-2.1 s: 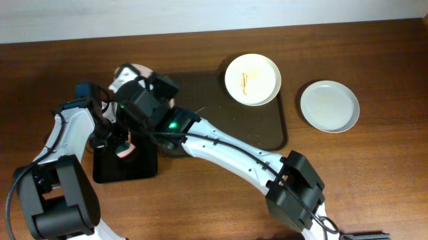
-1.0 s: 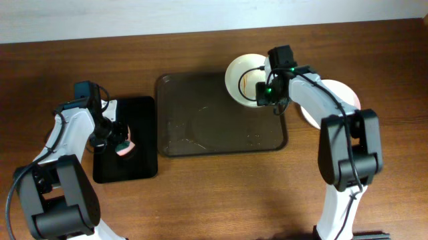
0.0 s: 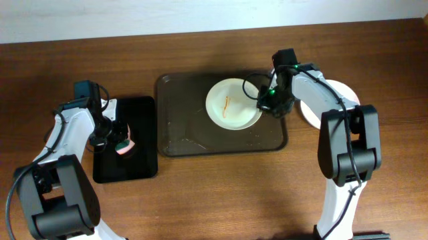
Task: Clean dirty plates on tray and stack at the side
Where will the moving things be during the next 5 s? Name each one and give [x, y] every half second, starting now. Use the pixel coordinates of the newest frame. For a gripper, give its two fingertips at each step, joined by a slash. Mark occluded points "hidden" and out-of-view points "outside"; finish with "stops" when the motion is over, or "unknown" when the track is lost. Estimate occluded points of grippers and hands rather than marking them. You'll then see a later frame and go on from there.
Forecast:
cream plate: [234, 104] [220, 114] [219, 115] [219, 116] [220, 117] [220, 118] [221, 120] [205, 121] [166, 120] [126, 120] [137, 114]
green and pink sponge: [124, 141] [126, 140] [129, 141] [167, 134] [211, 123] [179, 129] [147, 136] [127, 139] [127, 137] stops
robot's left gripper: [123, 139]/[123, 139] [124, 138]/[124, 138] [127, 133]/[127, 133] [161, 99]/[161, 99] [220, 119]/[220, 119] [189, 113]/[189, 113] [117, 98]/[117, 98] [101, 127]/[134, 121] [81, 115]/[120, 108] [23, 145]/[64, 125] [24, 144]/[65, 125]
robot's right gripper: [259, 111]/[260, 112] [245, 114]/[246, 114] [246, 114]/[246, 114] [246, 114]/[246, 114] [245, 117]/[246, 117] [241, 122]/[241, 122] [247, 120]/[247, 120] [248, 117]/[248, 117] [172, 98]/[172, 98] [142, 96]/[142, 96] [142, 93]/[142, 93]

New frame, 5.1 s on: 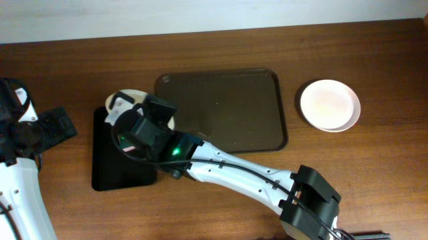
cream plate: [140, 113] [318, 69] [325, 91] [329, 104] stops
robot's left gripper: [24, 144]/[65, 125] [24, 144]/[65, 125] [24, 144]/[65, 124] [25, 145]/[65, 125] [25, 144]/[65, 124] [24, 145]/[65, 125] [65, 130]/[109, 121] [94, 160]/[130, 153] stops
robot's right gripper: [151, 95]/[151, 95] [352, 85]/[353, 85] [325, 97]/[336, 105] [323, 150]/[372, 134] [294, 148]/[329, 139] stops

